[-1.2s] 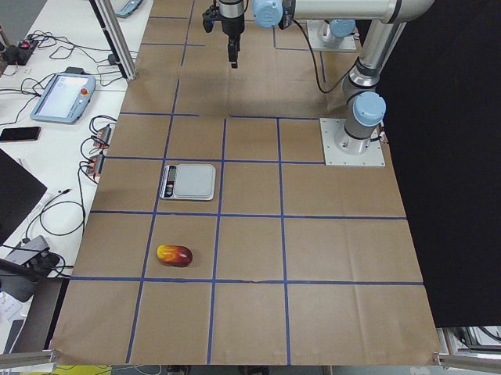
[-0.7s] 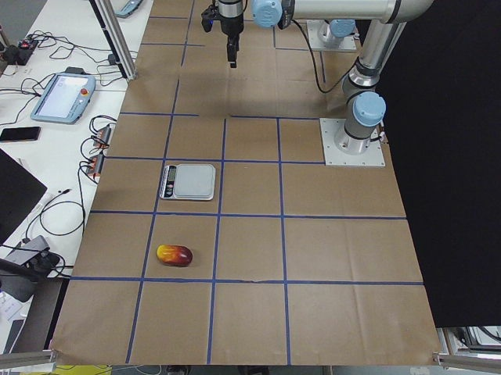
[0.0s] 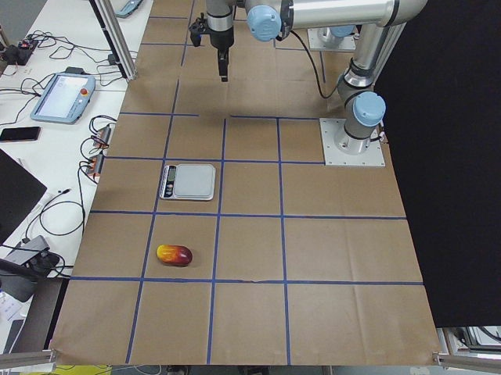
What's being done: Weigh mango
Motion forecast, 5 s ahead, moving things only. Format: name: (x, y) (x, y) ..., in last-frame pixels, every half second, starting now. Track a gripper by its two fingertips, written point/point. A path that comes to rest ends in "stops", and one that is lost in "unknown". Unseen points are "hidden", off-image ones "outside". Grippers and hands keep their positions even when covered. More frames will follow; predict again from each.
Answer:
red-yellow mango: (175, 255) (175, 255) (175, 255) (175, 255) (175, 255) (175, 253) (175, 252) (173, 239) (174, 218) (179, 195) (184, 175)
robot gripper: (225, 81)/(225, 73) (198, 137)/(198, 127) (181, 186)/(182, 174) (165, 234)/(167, 221) (158, 262)/(160, 248) (161, 264)/(163, 249) (163, 266)/(166, 251) (161, 255)/(163, 240) (163, 233)/(165, 219) (170, 208)/(172, 195) (177, 184)/(179, 172)

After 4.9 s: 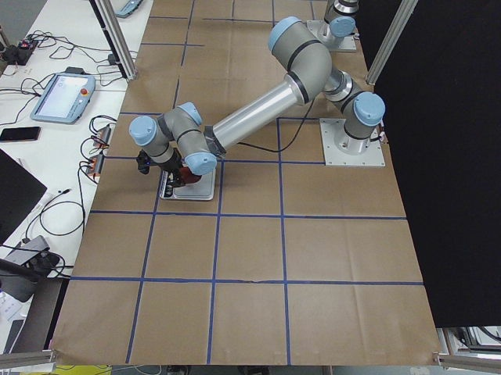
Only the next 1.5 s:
robot gripper: (177, 187)/(179, 174) (179, 166)/(181, 154) (183, 142)/(184, 132) (202, 93)/(203, 84)

